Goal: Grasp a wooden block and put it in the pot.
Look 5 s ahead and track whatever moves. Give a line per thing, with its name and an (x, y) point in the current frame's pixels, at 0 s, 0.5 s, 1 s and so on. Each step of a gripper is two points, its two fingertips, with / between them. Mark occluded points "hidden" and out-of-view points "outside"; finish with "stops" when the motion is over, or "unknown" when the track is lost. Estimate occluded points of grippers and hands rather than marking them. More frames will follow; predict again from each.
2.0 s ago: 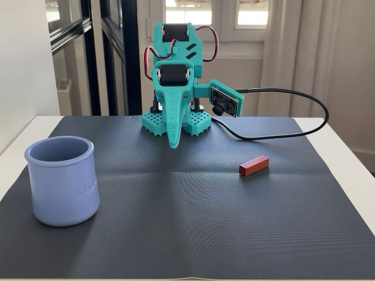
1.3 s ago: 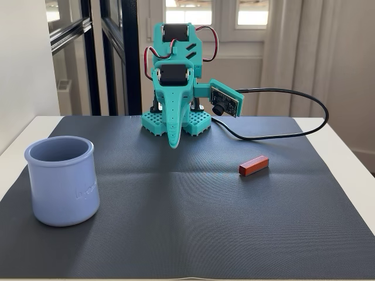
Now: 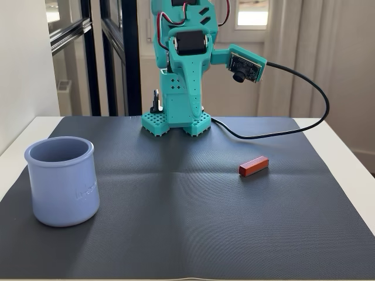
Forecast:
red wooden block: (254, 166) (254, 166) (254, 166) (254, 166) (254, 166) (254, 166) (253, 166) (252, 166) (252, 166) (257, 169) (253, 156)
gripper: (197, 118)/(197, 118) (237, 134)/(237, 134) (221, 145)/(220, 145) (228, 143)/(228, 143) (244, 158)/(231, 153) (255, 157)/(241, 152) (257, 173)/(243, 168) (260, 167)/(245, 164) (267, 171)/(252, 168) (267, 173)/(261, 172) (272, 158)/(267, 158)

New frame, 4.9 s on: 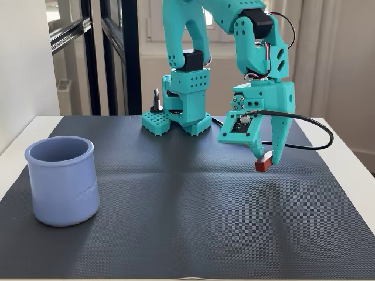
red wooden block: (265, 161) (205, 134) (129, 106) (90, 124) (67, 136) hidden hidden hidden hidden hidden hidden
gripper: (275, 164)/(270, 164) (220, 140)/(214, 141) (130, 110)/(123, 109) (91, 125)/(83, 123) (68, 148)/(61, 146) (63, 148)/(49, 143) (69, 132)/(68, 132) (110, 94)/(110, 94) (152, 124)/(151, 124) (154, 136)/(153, 136) (156, 150)/(155, 150)

